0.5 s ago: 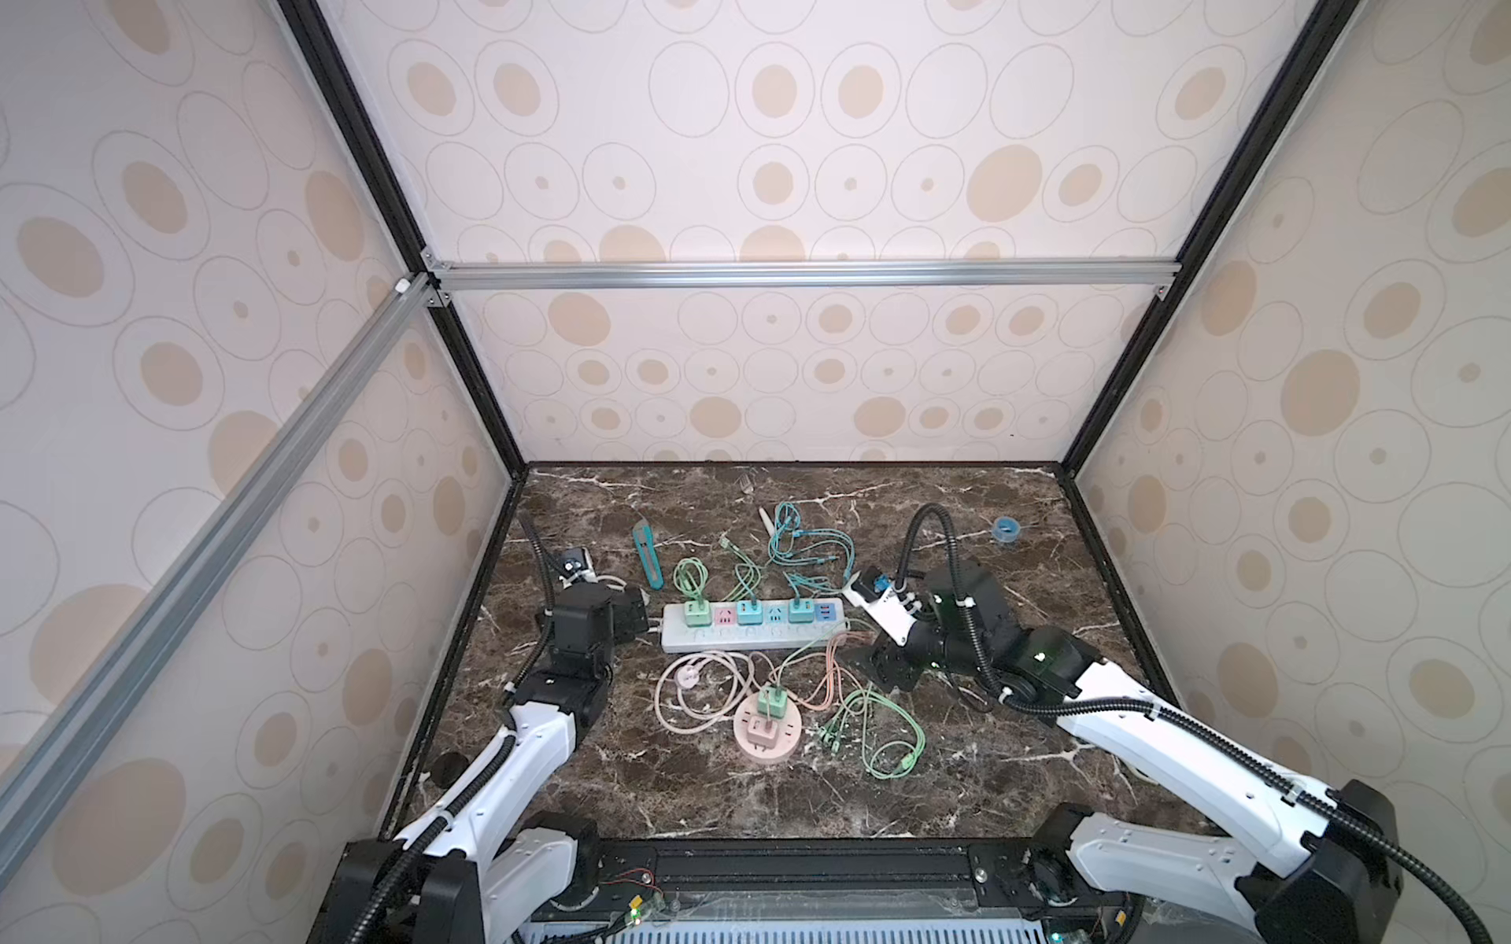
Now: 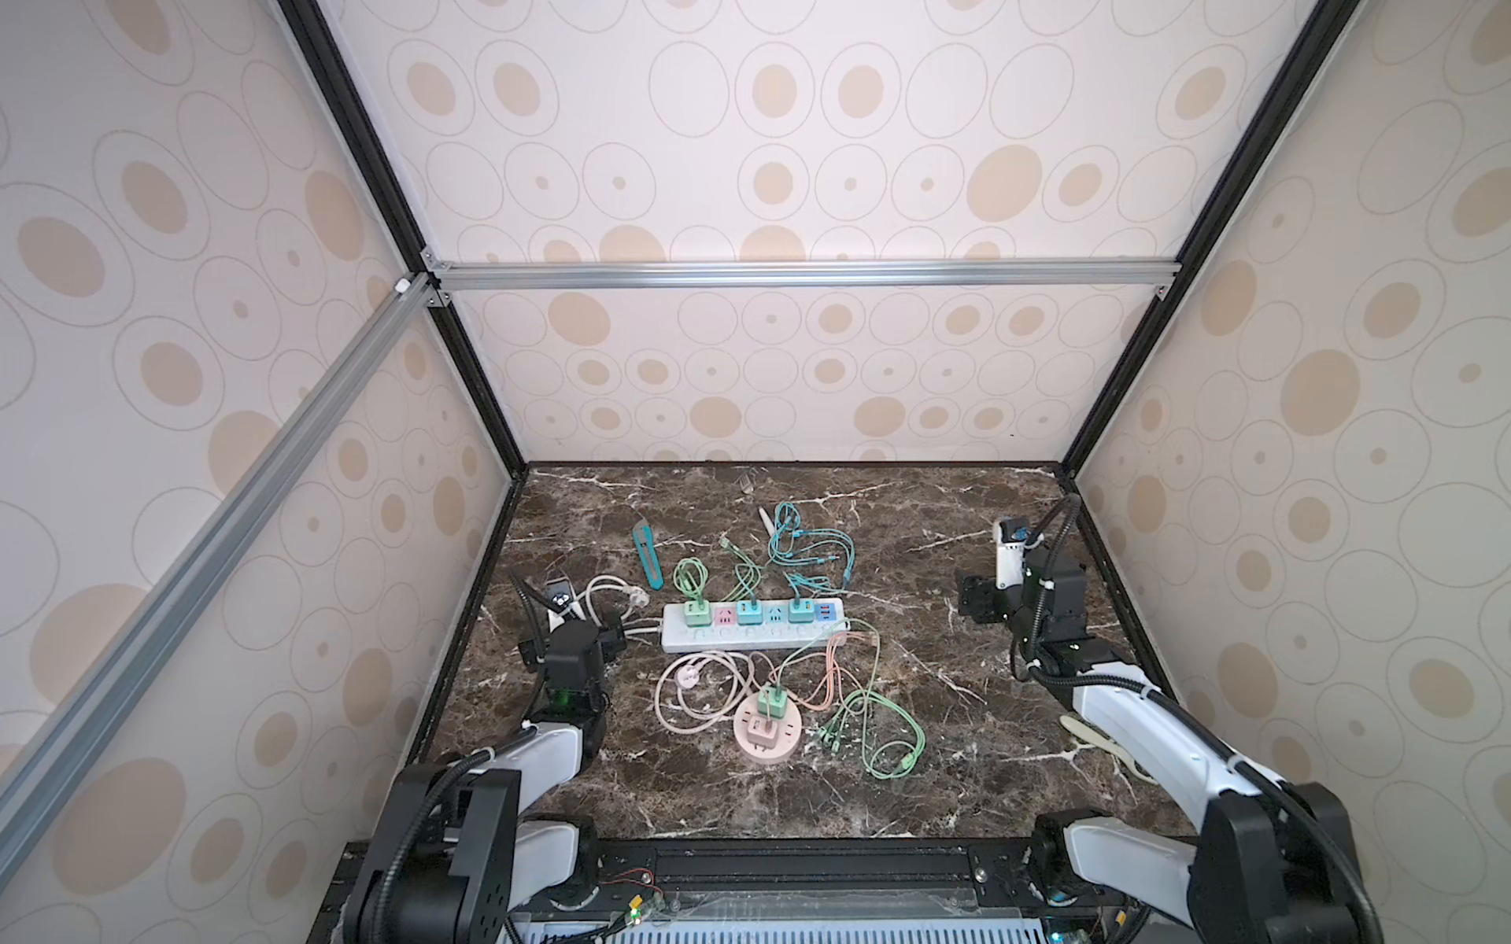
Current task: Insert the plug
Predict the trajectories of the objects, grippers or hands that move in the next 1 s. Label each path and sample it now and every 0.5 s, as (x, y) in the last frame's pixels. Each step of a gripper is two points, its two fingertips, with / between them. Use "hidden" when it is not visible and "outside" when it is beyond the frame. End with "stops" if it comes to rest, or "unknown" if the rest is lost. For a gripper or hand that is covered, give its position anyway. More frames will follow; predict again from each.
robot's left gripper: (535, 623)/(598, 605) (547, 605)/(609, 591) (553, 595)/(615, 584)
robot's right gripper: (957, 573)/(1009, 569) (970, 594)/(1023, 597) (957, 594)/(1013, 594)

